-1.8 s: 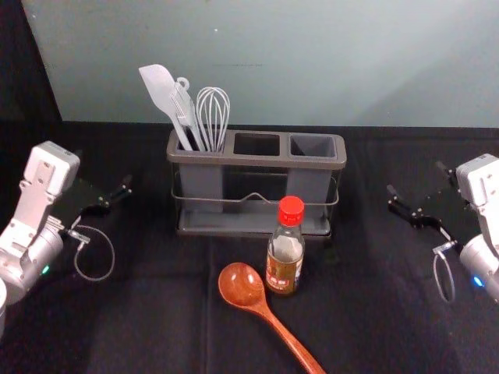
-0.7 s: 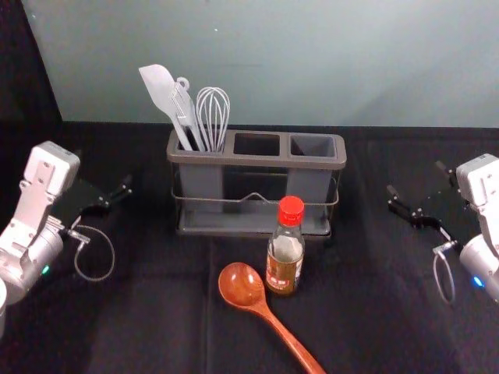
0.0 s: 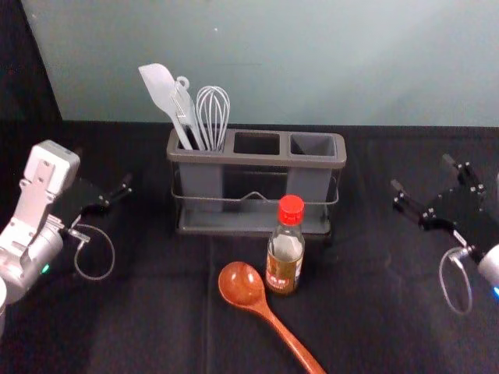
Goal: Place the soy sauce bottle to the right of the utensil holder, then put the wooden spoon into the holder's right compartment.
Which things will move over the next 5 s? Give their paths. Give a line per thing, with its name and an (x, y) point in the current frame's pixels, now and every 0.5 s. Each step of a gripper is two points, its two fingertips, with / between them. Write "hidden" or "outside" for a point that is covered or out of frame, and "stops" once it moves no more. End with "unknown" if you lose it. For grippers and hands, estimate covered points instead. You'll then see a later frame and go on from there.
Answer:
soy sauce bottle with red cap: (285, 247) (285, 247) (285, 247) (285, 247) (285, 247) (285, 247) (286, 247) (286, 245) (299, 243) (359, 240) (386, 215)
robot's right gripper: (393, 187)/(442, 162) (389, 219)/(430, 190) (344, 249)/(373, 211) (292, 257)/(318, 214) (271, 238)/(299, 197) (265, 230)/(294, 190) (268, 225)/(291, 193) (275, 216)/(286, 201) (282, 212)/(294, 195) (353, 211)/(366, 195) (388, 183)/(402, 170)

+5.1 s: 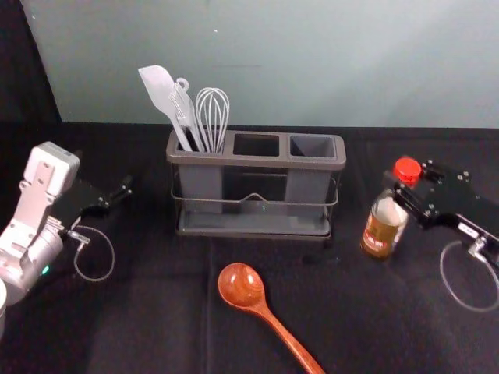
soy sauce bottle with red cap: (390, 210) (372, 193) stops
robot's right gripper: (386, 178)/(400, 165) (366, 162)/(381, 150) (366, 158)/(380, 146) (366, 157)/(380, 146) (358, 163)/(387, 140) (356, 167)/(393, 138) (375, 147)/(415, 117) (349, 164)/(385, 121) (250, 252)/(282, 204) (230, 297)/(260, 254) (232, 311)/(260, 268)

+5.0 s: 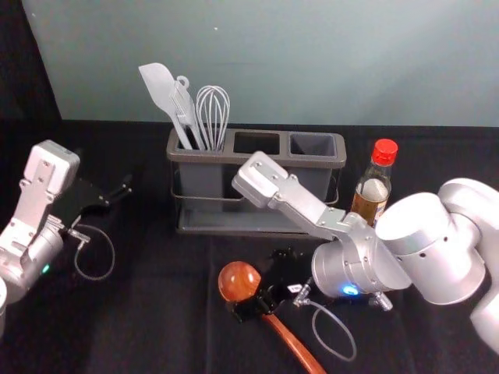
wooden spoon: (267, 314) (267, 314) (266, 314) (265, 316) (265, 316) (265, 316) (264, 316) (264, 308) (264, 264) (283, 176) (303, 87)
robot's right gripper: (232, 311)/(260, 268) (229, 313)/(258, 273) (226, 311)/(255, 272) (224, 309)/(253, 271) (226, 309)/(255, 270) (223, 310)/(251, 271) (222, 309)/(251, 270) (224, 306)/(248, 274) (215, 254)/(241, 218) (247, 150)/(281, 110) (269, 61)/(313, 26)

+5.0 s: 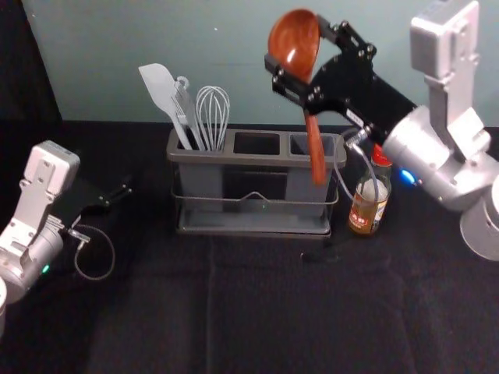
wooden spoon: (303, 87) (303, 79) (303, 71) (303, 68) (307, 95) (309, 118) (309, 139) (306, 145) (303, 147) stops
robot's right gripper: (269, 61)/(313, 26) (273, 26)/outside (272, 32)/(316, 2) (271, 41)/(313, 12) (276, 72)/(316, 44) (286, 95)/(324, 67) (289, 118)/(324, 90) (287, 126)/(322, 99) (285, 128)/(326, 95) (292, 118)/(336, 85) (343, 111)/(398, 76)

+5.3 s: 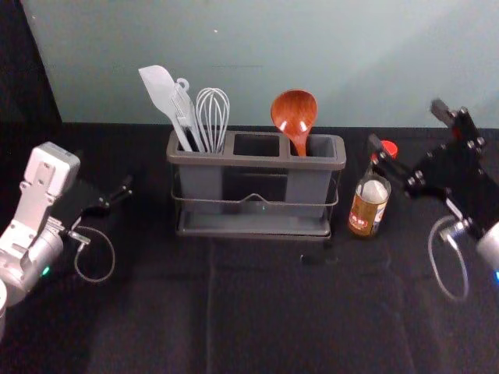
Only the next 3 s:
robot's right gripper: (372, 142)/(431, 107) (392, 199)/(450, 173) (388, 219)/(440, 199) (382, 222)/(432, 202) stops

